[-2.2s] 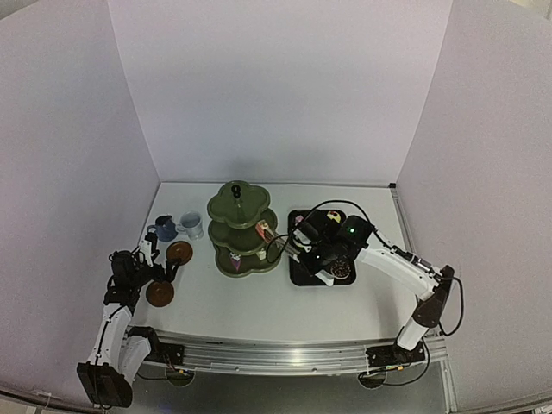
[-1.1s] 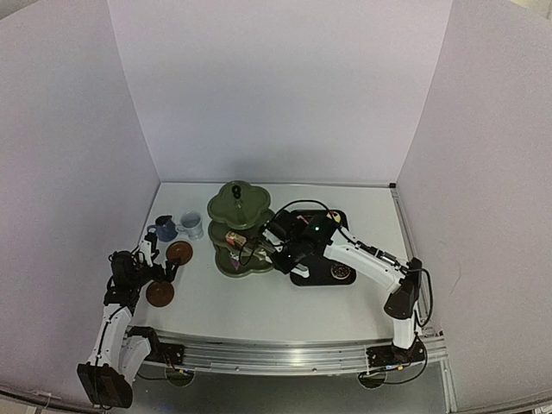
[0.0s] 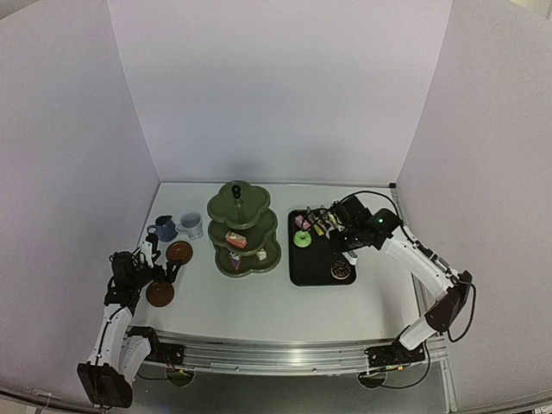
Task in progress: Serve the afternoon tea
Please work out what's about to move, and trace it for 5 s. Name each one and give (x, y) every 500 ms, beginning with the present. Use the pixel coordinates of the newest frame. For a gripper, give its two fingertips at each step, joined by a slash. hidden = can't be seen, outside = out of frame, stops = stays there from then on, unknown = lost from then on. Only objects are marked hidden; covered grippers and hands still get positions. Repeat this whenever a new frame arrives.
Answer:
metal tongs with white handle: (331, 234) (321, 228) (318, 230) (319, 231) (324, 218) (301, 222) (290, 235) (281, 242) (282, 239) (296, 234) (329, 231)
pink square cake: (303, 223) (303, 223) (303, 222) (304, 222) (308, 205) (277, 203) (266, 218) (258, 230) stops
right gripper: (327, 235)/(336, 228) (317, 231)/(324, 222) (312, 232)/(320, 223) (314, 232)/(322, 224) (320, 219)/(327, 212) (299, 226)/(306, 218) (287, 239)/(294, 231) (278, 244)/(284, 235) (278, 242)/(285, 232) (291, 237)/(300, 227) (326, 235)/(336, 227)

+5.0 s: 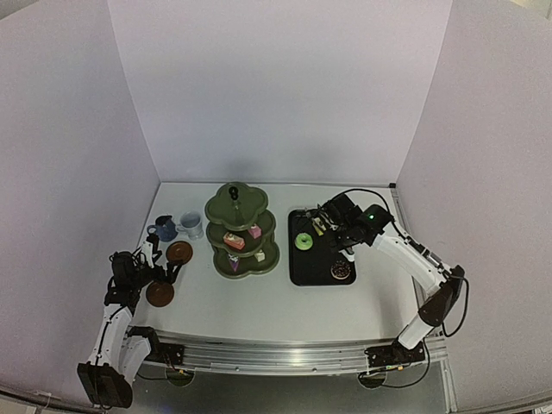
metal tongs with white handle: (329, 231) (333, 236) (331, 235) (327, 222) (315, 222) (305, 217) (298, 212) (292, 215) (286, 218) stops
yellow rectangular cake slice: (319, 227) (319, 227) (318, 224) (311, 208) (298, 206) (282, 199) (273, 193) hidden hidden hidden hidden
right gripper: (326, 235)/(336, 227) (328, 236)/(336, 230) (326, 235)/(334, 229) (324, 224)/(332, 218) (313, 226)/(321, 220) (304, 221)/(310, 214) (298, 217)/(303, 208) (292, 220)/(297, 211) (287, 223)/(291, 214) stops

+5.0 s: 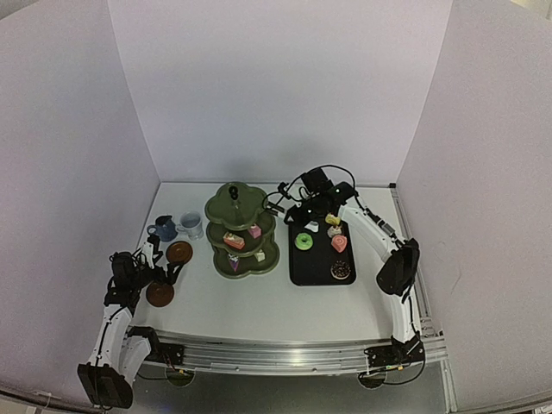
metal tongs with white handle: (283, 216) (289, 209) (303, 211) (334, 215) (351, 226) (348, 233) (349, 234) (351, 233) (347, 238) stops
right gripper: (284, 222)/(289, 212) (289, 215)/(295, 205) (302, 216)/(310, 208) (331, 220)/(340, 212) (346, 228)/(355, 221) (344, 234)/(353, 228) (345, 234)/(354, 228) (346, 233)/(355, 227) (343, 237)/(351, 231) stops

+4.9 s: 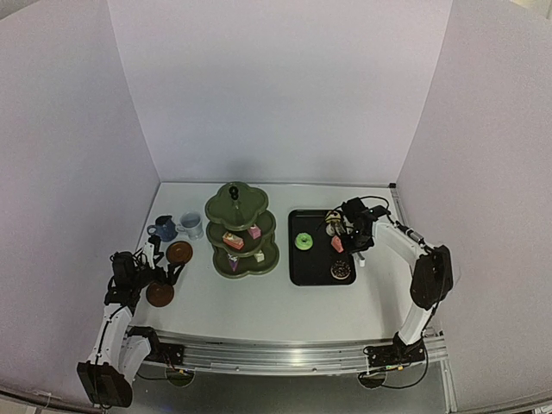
metal tongs with white handle: (345, 241) (343, 239) (328, 243) (308, 254) (272, 275) (230, 264) (226, 248) (228, 247) (231, 248) stops
white round pastry: (333, 229) (329, 230) (310, 232) (283, 242) (240, 263) (204, 248) (205, 230) (210, 227) (215, 229) (219, 230) (220, 230)
right gripper: (341, 240)/(348, 235) (340, 239)/(348, 233) (326, 244)/(334, 238) (307, 258)/(314, 250) (273, 281)/(279, 272) (227, 267)/(234, 259) (218, 250)/(227, 243) (220, 248)/(228, 241) (222, 249)/(231, 242) stops

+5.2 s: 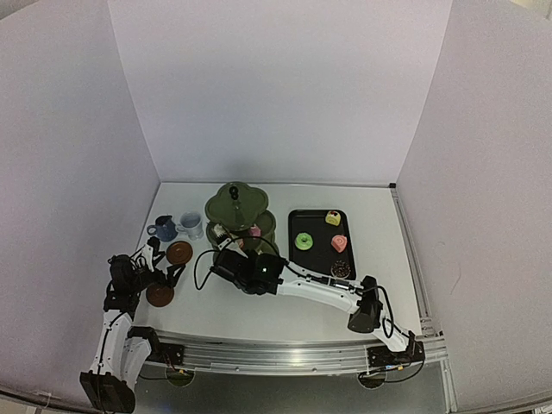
metal tongs with white handle: (232, 249) (235, 256) (248, 266) (257, 262) (292, 252) (338, 236) (357, 229) (352, 223) (357, 210) (355, 217) (355, 224)
left gripper: (157, 237)/(185, 264) (158, 238)/(185, 264) (159, 238)/(186, 265) (159, 238)/(186, 265) (159, 239)/(187, 266) (165, 242)/(192, 271) (181, 246)/(202, 276) (179, 244)/(200, 273) (165, 229)/(189, 256) stops
right gripper: (223, 250)/(234, 242) (225, 257)/(236, 248) (241, 267)/(250, 258) (252, 265)/(261, 255) (288, 256)/(298, 248) (335, 242)/(345, 234) (355, 234)/(362, 225) (351, 228)/(357, 220) (356, 216)/(362, 207) (355, 222)/(361, 213) (355, 228)/(361, 220)

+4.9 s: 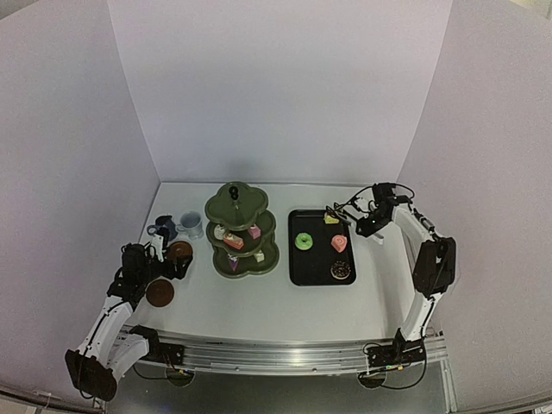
metal tongs with white handle: (355, 223) (356, 225) (352, 230) (348, 233) (345, 235) (342, 238) (342, 237) (345, 227) (308, 193) (276, 227) (268, 230)
yellow roll cake: (332, 216) (322, 227) (320, 229) (319, 229) (316, 228) (314, 228) (318, 223) (322, 209) (277, 165) (230, 207) (229, 213)
right gripper: (355, 228)/(361, 220) (356, 228)/(361, 222) (351, 234)/(355, 226) (346, 237)/(351, 229) (343, 240)/(349, 232) (341, 242)/(347, 235) (341, 240)/(347, 234) (344, 231)/(350, 225) (311, 205)/(319, 199) (282, 236)/(287, 229) (272, 239)/(277, 231)

